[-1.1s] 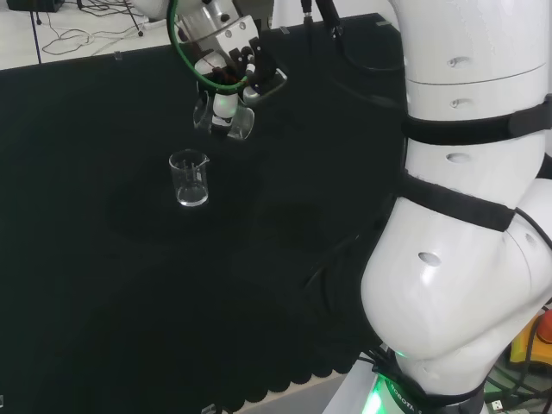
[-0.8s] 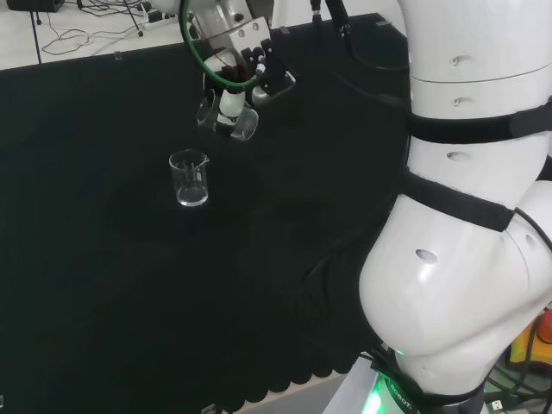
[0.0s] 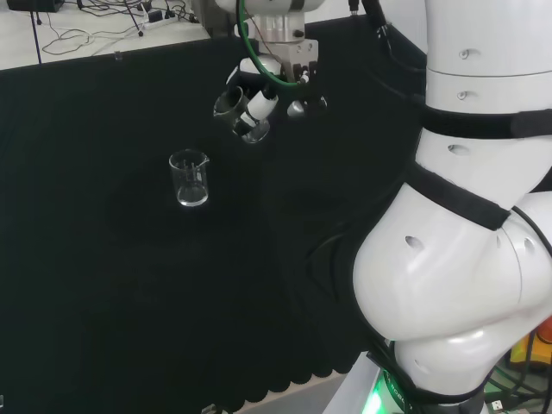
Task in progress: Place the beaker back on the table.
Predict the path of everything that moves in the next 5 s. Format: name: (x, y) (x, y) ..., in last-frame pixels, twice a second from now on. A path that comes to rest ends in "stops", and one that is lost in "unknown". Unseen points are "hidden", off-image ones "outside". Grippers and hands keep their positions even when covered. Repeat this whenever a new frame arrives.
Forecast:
clear glass beaker: (241, 116) (248, 127) (250, 127) (252, 137) (252, 140) (253, 142) (252, 145) (253, 148) (254, 145) stops
robot's hand: (230, 116) (237, 126) (239, 123) (241, 135) (241, 136) (241, 139) (241, 143) (243, 146) (252, 147) (255, 139) (255, 121)

